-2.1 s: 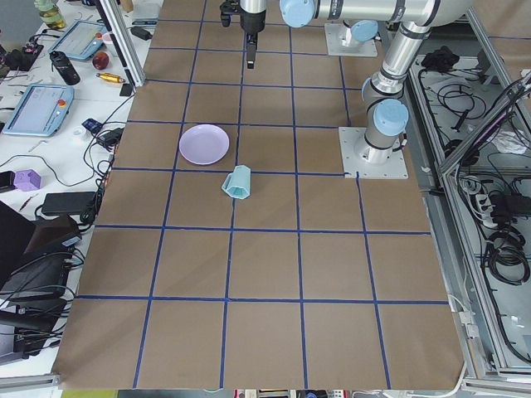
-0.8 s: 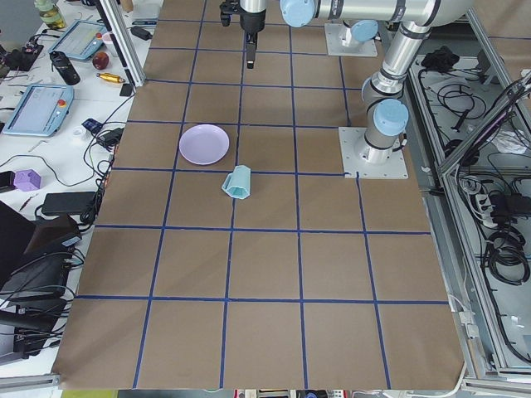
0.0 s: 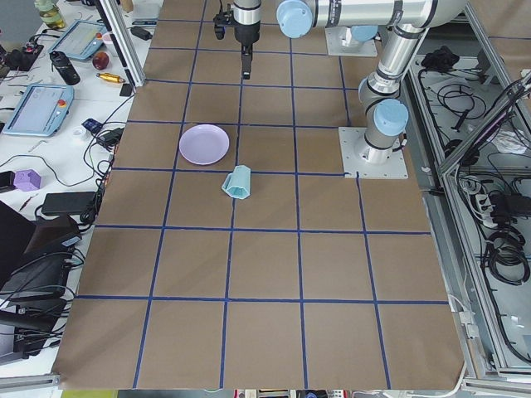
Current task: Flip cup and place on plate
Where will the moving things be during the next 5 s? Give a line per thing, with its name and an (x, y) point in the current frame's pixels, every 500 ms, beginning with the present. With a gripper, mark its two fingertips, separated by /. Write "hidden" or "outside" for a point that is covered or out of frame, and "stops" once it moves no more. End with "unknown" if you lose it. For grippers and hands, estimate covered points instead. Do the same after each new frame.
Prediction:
robot's left gripper: (246, 79)/(247, 62) (241, 112)/(243, 93) (238, 137)/(240, 115) (236, 164)/(239, 139) (235, 182)/(237, 157) (235, 196)/(237, 171) (241, 193)/(241, 170) (243, 190)/(242, 168) (243, 184)/(243, 169) (244, 175)/(244, 171) (243, 168)/(243, 166)

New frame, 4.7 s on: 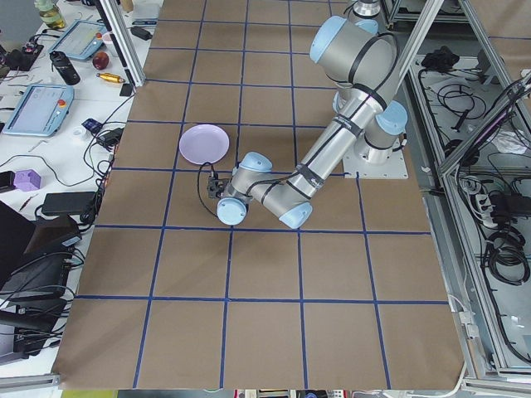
mint green faceted cup: hidden hidden hidden hidden (223, 129) (219, 127) (213, 125) (211, 126) (206, 128) (202, 130) (203, 133)
robot's left gripper: (244, 173)/(244, 170) (242, 163)/(242, 161) (243, 151)/(244, 149) (242, 137)/(242, 135) (235, 122)/(236, 120) (226, 113)/(226, 112) (222, 116)/(222, 115) (221, 118)/(221, 117) (217, 121)/(218, 120) (214, 125)/(214, 124) (213, 129)/(214, 129)

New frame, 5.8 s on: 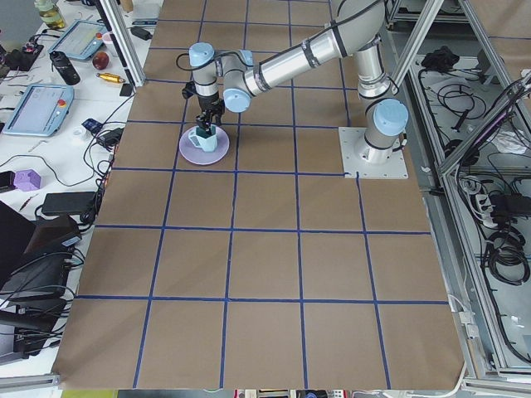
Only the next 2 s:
robot's left gripper: (210, 134)/(218, 126) (209, 119)/(222, 107) (224, 95)/(234, 81) (240, 71)/(245, 55) (248, 59)/(251, 43)

